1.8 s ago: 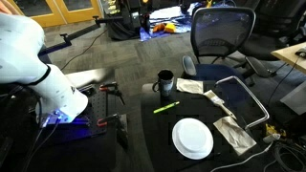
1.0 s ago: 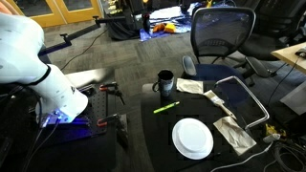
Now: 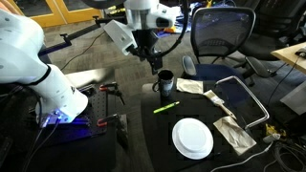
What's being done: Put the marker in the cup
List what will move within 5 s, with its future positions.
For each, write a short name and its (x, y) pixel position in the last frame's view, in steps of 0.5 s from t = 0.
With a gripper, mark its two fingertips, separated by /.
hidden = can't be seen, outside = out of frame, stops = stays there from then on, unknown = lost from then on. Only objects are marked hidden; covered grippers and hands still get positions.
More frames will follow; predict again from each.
gripper: (156, 73)/(144, 60) (152, 84)/(141, 72) (152, 85)/(141, 73) (157, 93)/(147, 81) (157, 103)/(147, 92) (161, 108)/(152, 97) (163, 113)/(155, 101) (164, 115)/(156, 104) (164, 114)/(158, 107) (163, 111)/(161, 109) (162, 115)/(161, 113)

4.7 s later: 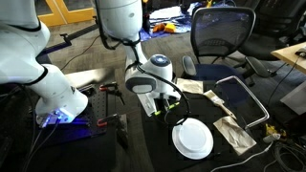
yellow-green marker: (167, 108) (166, 106) (165, 104) (163, 90) (160, 66) (159, 59) (160, 64) (157, 67) (156, 60) (155, 53) (157, 49)
gripper: (163, 113)/(162, 111) (161, 117)/(160, 115) (161, 114)/(160, 112) (161, 95)/(159, 93) (157, 68)/(155, 67) (155, 64)/(153, 63) (157, 67)/(155, 67) (155, 69)/(153, 70) (155, 61)/(152, 63) (157, 52)/(154, 54) (159, 49)/(156, 52)

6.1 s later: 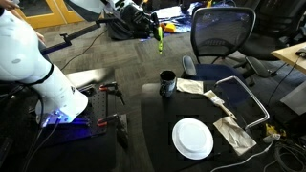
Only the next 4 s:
yellow-green marker: (160, 40) (164, 45) (168, 51) (170, 58) (170, 66) (170, 72) (170, 76) (169, 80) (168, 84)
gripper: (162, 37)/(160, 39) (167, 42)/(166, 43) (170, 48)/(169, 49) (173, 55)/(171, 56) (173, 63)/(171, 64) (173, 68)/(172, 70) (174, 72)/(171, 74) (176, 65)/(167, 71) (178, 51)/(165, 60)

